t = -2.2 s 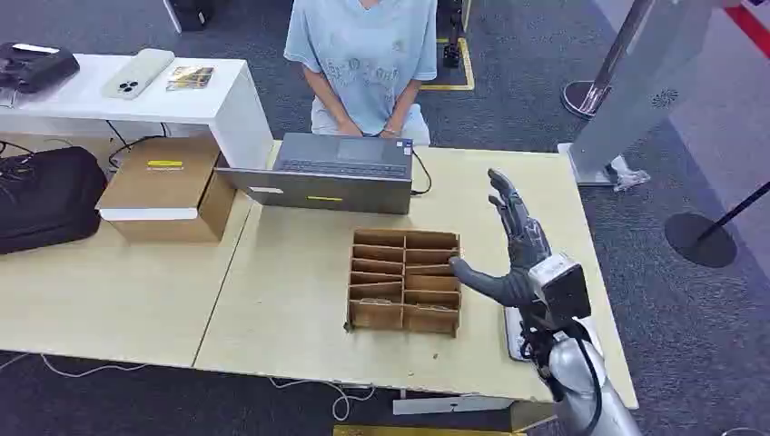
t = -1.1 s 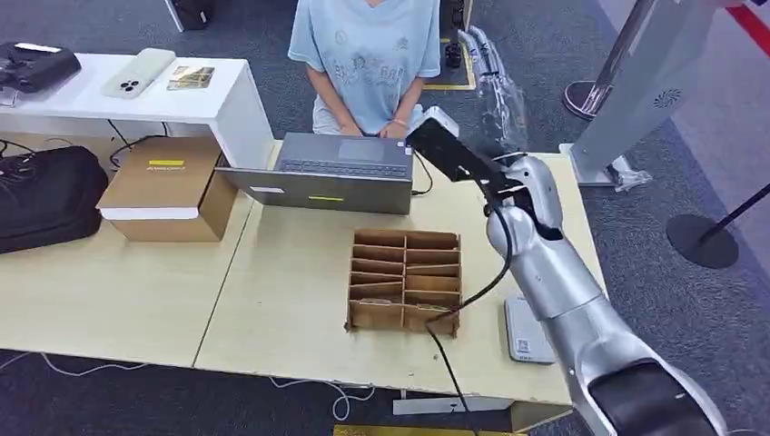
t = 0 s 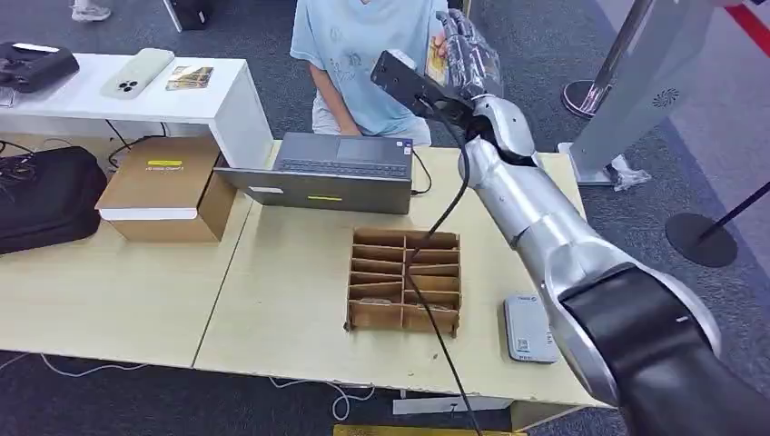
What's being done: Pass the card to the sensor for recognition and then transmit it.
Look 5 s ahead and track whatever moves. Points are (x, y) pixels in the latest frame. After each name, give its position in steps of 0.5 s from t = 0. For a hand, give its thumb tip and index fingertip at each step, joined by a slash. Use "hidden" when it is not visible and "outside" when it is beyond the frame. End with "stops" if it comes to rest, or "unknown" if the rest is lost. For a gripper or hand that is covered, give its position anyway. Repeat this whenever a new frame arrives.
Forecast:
gold printed card: (438, 55) (440, 63) (442, 70) (444, 77) (464, 48) (472, 57) (530, 112) (571, 179) (583, 255) (567, 288) (550, 306)
five-fingered robot hand: (431, 78)/(438, 14) (434, 80)/(441, 30) (437, 82)/(444, 46) (440, 84)/(448, 61) (462, 56)/(473, 34) (480, 60)/(493, 44) (537, 109)/(557, 99) (577, 179)/(597, 172) (588, 254)/(607, 246) (573, 287)/(592, 278) (555, 306)/(576, 296)
human hand on the right: (433, 66)/(427, 72) (431, 69)/(424, 72) (428, 72)/(421, 72) (426, 75)/(419, 72) (386, 71)/(380, 69) (386, 133)/(382, 139) stops

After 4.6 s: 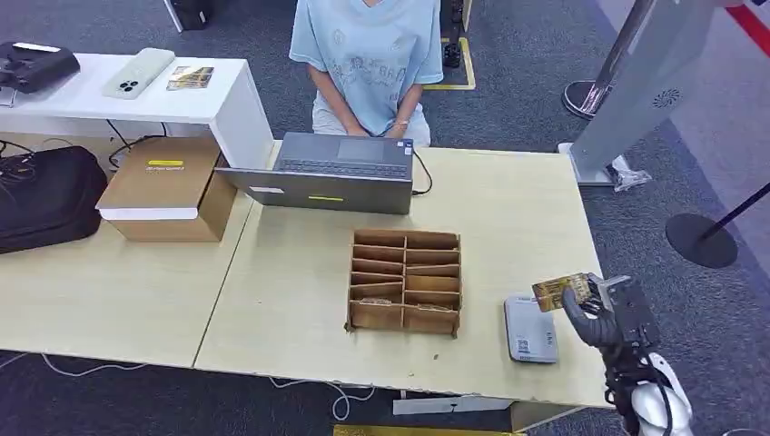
gold printed card: (562, 291) (547, 310) (539, 325) (544, 331) (551, 333) (536, 271) (516, 194) (482, 115) (404, 57) (395, 82) (399, 87)
five-fingered robot hand: (568, 290)/(587, 281) (552, 310)/(573, 300) (545, 323)/(564, 313) (549, 329)/(567, 318) (555, 333)/(573, 319) (538, 272)/(557, 257) (516, 194)/(536, 178) (480, 117)/(497, 98) (405, 59)/(408, 35) (401, 86)/(399, 59) (404, 91)/(402, 64)
human hand on the right: (386, 134)/(384, 141) (386, 134)/(384, 141) (386, 134)/(384, 141) (386, 134)/(384, 141) (386, 134)/(384, 141) (385, 134)/(383, 141) (385, 134)/(382, 141) (384, 133)/(381, 141) (384, 132)/(381, 139) (383, 126)/(378, 134) (384, 113)/(377, 119)

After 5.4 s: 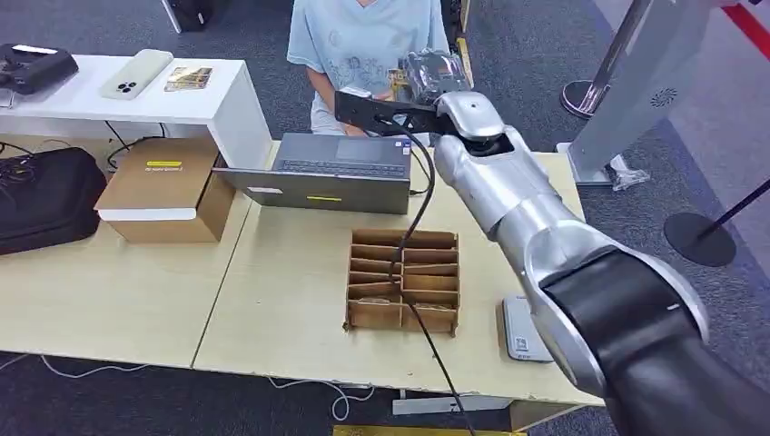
gold printed card: (401, 88) (403, 89) (403, 87) (404, 85) (404, 83) hidden hidden hidden (387, 136) stops
five-fingered robot hand: (405, 92)/(404, 65) (408, 93)/(408, 66) (411, 97)/(411, 57) (413, 101)/(415, 48) (416, 105)/(419, 39) (444, 134)/(465, 71) (471, 164)/(511, 103) (490, 218)/(547, 154) (494, 282)/(562, 208) (484, 302)/(554, 227) (465, 314)/(517, 238)
human hand on the right: (387, 95)/(378, 99) (405, 100)/(403, 108) (409, 98)/(405, 105) (413, 95)/(407, 102) (416, 93)/(409, 99) (407, 108)/(401, 114) (398, 124)/(392, 129) (393, 134)/(388, 139) stops

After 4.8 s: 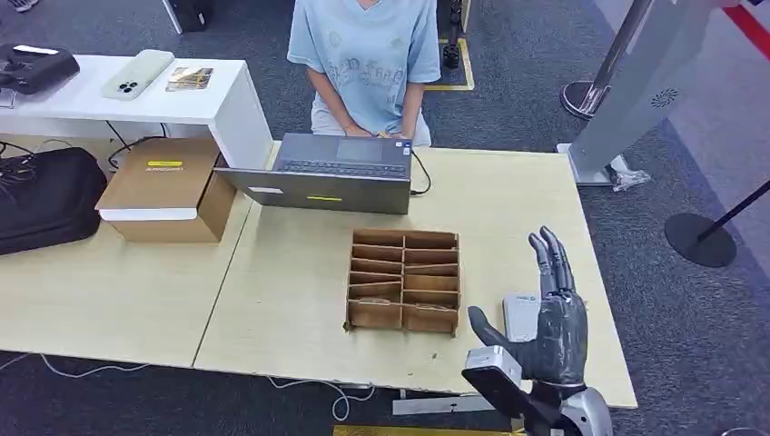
five-fingered robot hand: (473, 310)/(533, 236) (454, 320)/(492, 241) (445, 330)/(468, 251) (444, 344)/(461, 269) (438, 344)/(452, 272) (435, 338)/(446, 276) (433, 331)/(438, 289) (432, 331)/(437, 289) (436, 320)/(437, 302) stops
human hand on the left: (372, 133)/(372, 140) (372, 133)/(372, 140) (357, 135)/(356, 143) (354, 134)/(350, 143) (352, 130)/(349, 141) (359, 129)/(357, 139) stops

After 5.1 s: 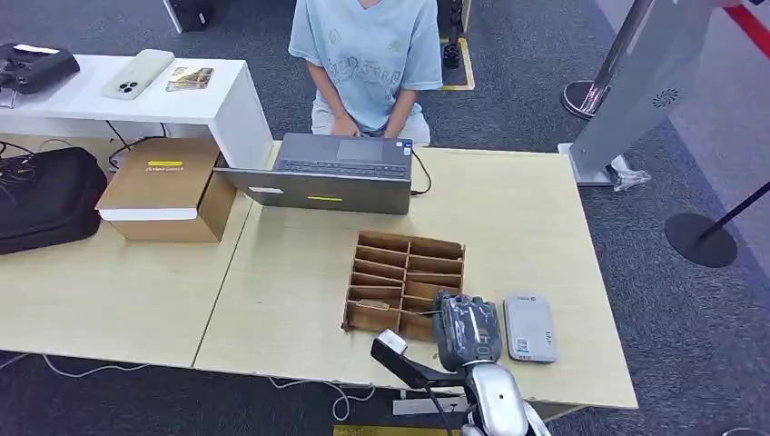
gold printed card: (433, 312) (433, 312) (431, 310) (430, 310) (430, 308) (430, 307) (429, 305) (428, 300) (429, 293) (428, 277) (424, 249)
five-fingered robot hand: (437, 316)/(439, 297) (437, 316)/(439, 296) (438, 313)/(440, 294) (437, 312)/(439, 294) (437, 311)/(440, 293) (438, 310)/(440, 293) (438, 309)/(441, 292) (439, 305)/(442, 290) (440, 299)/(442, 285) (439, 284)/(441, 271) (436, 258)/(437, 245)

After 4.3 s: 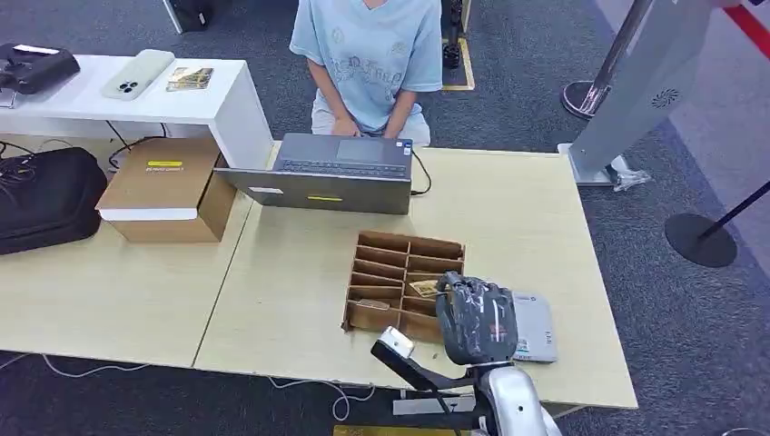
gold printed card: (430, 288) (425, 260) (421, 233) (412, 199) (404, 163) (399, 137) hidden hidden hidden hidden (396, 70)
five-fingered robot hand: (440, 295)/(443, 282) (437, 268)/(439, 255) (434, 242)/(435, 229) (424, 209)/(424, 195) (416, 172)/(415, 158) (410, 144)/(408, 130) (405, 123)/(404, 106) (403, 102)/(401, 82) (401, 79)/(398, 58) (404, 69)/(401, 47) (402, 71)/(398, 47)
human hand on the right: (384, 135)/(383, 142) (384, 135)/(383, 142) (384, 135)/(383, 142) (384, 135)/(383, 142) (384, 135)/(383, 142) (386, 132)/(383, 140) (384, 129)/(380, 137) (379, 128)/(374, 135) (374, 119)/(368, 126) (388, 105)/(384, 110) (389, 82)/(383, 85)

